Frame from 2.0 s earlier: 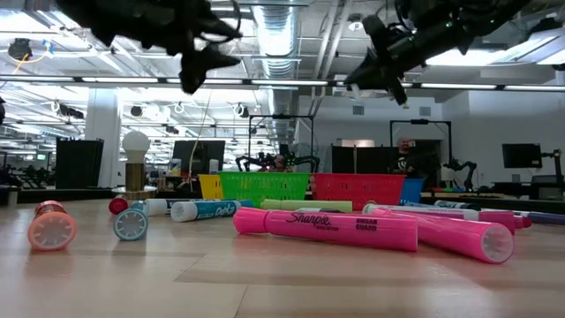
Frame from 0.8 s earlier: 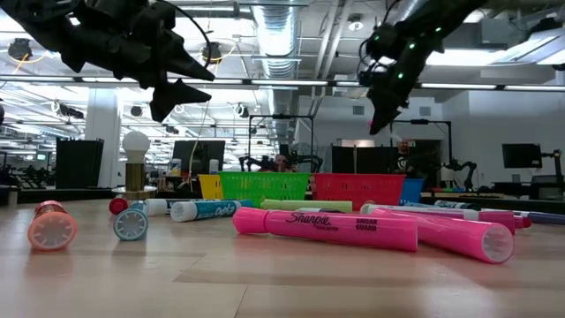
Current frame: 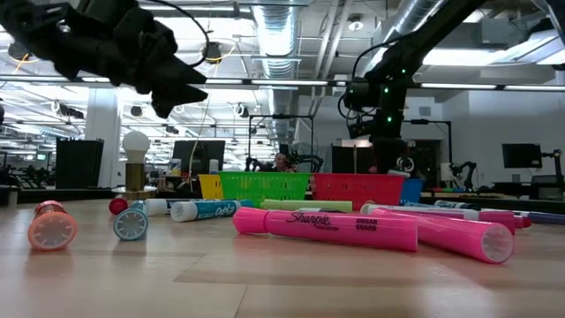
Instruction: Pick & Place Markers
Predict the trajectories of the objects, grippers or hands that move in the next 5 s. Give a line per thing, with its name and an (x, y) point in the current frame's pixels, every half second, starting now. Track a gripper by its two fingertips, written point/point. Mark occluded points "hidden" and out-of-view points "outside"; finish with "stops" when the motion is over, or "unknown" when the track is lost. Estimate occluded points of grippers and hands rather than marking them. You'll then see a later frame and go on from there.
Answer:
robot's left gripper: (209, 96)/(205, 81) (190, 87)/(184, 70) (189, 87)/(183, 70) (189, 87)/(183, 70) (188, 85)/(181, 67) (188, 85)/(181, 67) (188, 84)/(180, 66) (184, 76)/(174, 56) stops
robot's right gripper: (379, 180)/(379, 179) (375, 186)/(374, 185) (374, 192)/(373, 190) (374, 172)/(373, 168) (364, 93)/(364, 100) (380, 15)/(377, 33) outside/(361, 7) (313, 62)/(321, 85) (298, 111)/(311, 126) (290, 114)/(306, 128) (305, 154)/(323, 162)

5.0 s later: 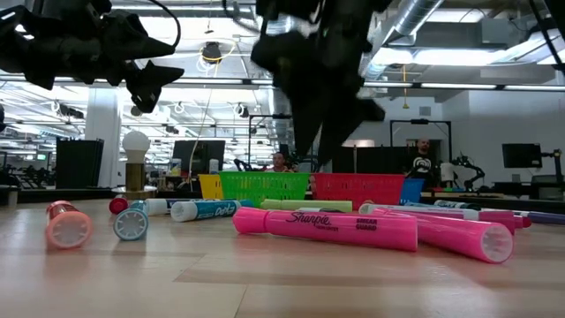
white marker with black cap: (320, 212) (320, 212) (320, 212) (320, 212) (320, 212) (320, 212) (302, 182) (307, 125) (322, 117) (332, 99) (357, 94)
robot's left gripper: (185, 72)/(174, 52) (185, 73)/(174, 52) (185, 73)/(174, 52) (185, 71)/(174, 51) (185, 70)/(175, 50) (185, 69)/(175, 49) (186, 68)/(175, 48) (186, 68)/(175, 48) (186, 66)/(175, 45) (187, 58)/(176, 38) (187, 53)/(176, 32)
robot's right gripper: (305, 154)/(323, 162) (311, 192)/(329, 195) (311, 192)/(330, 195) (320, 220)/(339, 219) (324, 222)/(339, 221) (327, 215)/(333, 215) (306, 181)/(311, 182) (313, 125)/(315, 127) (347, 114)/(347, 116) (341, 100)/(341, 102) (367, 93)/(367, 94)

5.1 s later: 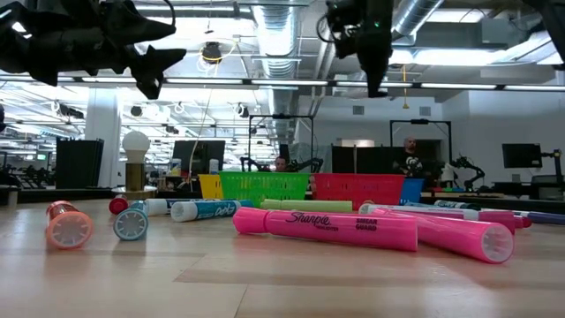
white marker with black cap: (364, 95) (380, 106) (382, 142) (384, 158) (387, 169) (388, 174) hidden hidden hidden hidden hidden
robot's right gripper: (372, 97)/(372, 97) (385, 109)/(385, 109) (382, 143)/(382, 143) (389, 173)/(389, 173) (383, 181)/(383, 180) (388, 187)/(387, 186) (388, 201)/(388, 200) (384, 200)/(383, 197) (376, 173)/(375, 171) (352, 128)/(353, 134) (345, 74)/(348, 83)

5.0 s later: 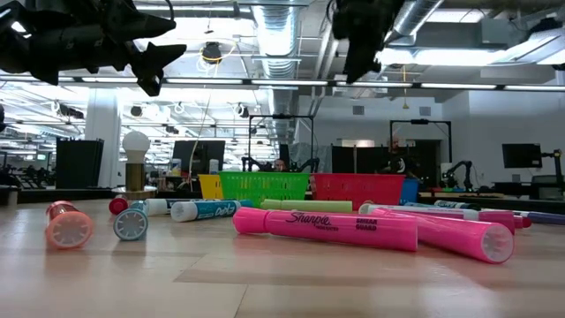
robot's left gripper: (188, 47)/(176, 27) (188, 47)/(176, 26) (187, 40)/(175, 15) outside outside outside (296, 5)/outside (305, 11)/outside (300, 23)/outside (339, 57)/(359, 18) (333, 97)/(356, 63)
robot's right gripper: (345, 74)/(348, 83) (343, 27)/(345, 39) (340, 37)/(343, 50) (362, 29)/(364, 44) (409, 16)/(408, 33) (451, 7)/(444, 28) (475, 14)/(465, 36) (483, 22)/(473, 43) (471, 34)/(463, 53) (467, 32)/(457, 52) (468, 36)/(457, 55)

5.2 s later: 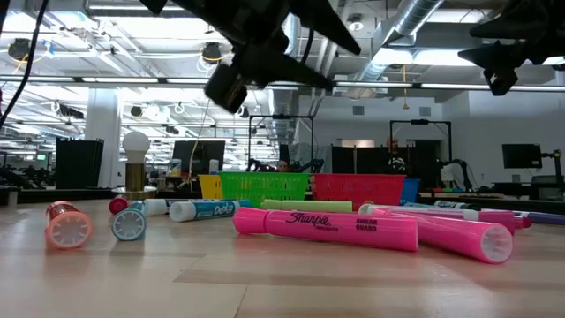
robot's left gripper: (336, 85)/(358, 51) (332, 56)/(347, 25) (287, 81)/(313, 59) (262, 146)/(294, 130) (249, 177)/(283, 165) (245, 193)/(281, 182) (241, 209)/(277, 199) (238, 220)/(275, 211) (246, 209)/(283, 199) (243, 222)/(280, 213) (231, 236)/(270, 229)
robot's right gripper: (468, 36)/(457, 55) (468, 39)/(458, 58) (468, 39)/(458, 58) (468, 41)/(458, 60) (468, 44)/(458, 62) stops

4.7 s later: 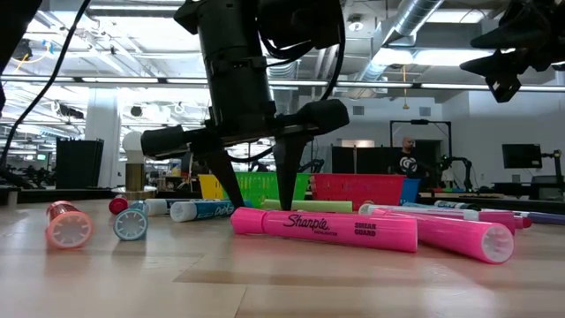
marker with teal cap: hidden hidden hidden (244, 221) (244, 221) (245, 221) (244, 221) (246, 199) (268, 90) (311, 26) (332, 20)
robot's left gripper: (234, 234)/(273, 226) (230, 237)/(270, 230) (240, 228)/(278, 219) (241, 226)/(279, 217) (239, 227)/(278, 218) (216, 242)/(255, 236) (218, 243)/(232, 242) (229, 226)/(240, 224) (269, 118)/(277, 114) (332, 38)/(337, 31) (344, 37)/(348, 30)
robot's right gripper: (469, 47)/(459, 66) (469, 48)/(459, 67) (469, 48)/(459, 66) (469, 48)/(459, 66) (469, 48)/(459, 66) (469, 48)/(459, 67) (469, 48)/(459, 67) (469, 48)/(459, 67) (468, 44)/(460, 65) (458, 7)/(449, 28) (428, 16)/(421, 42)

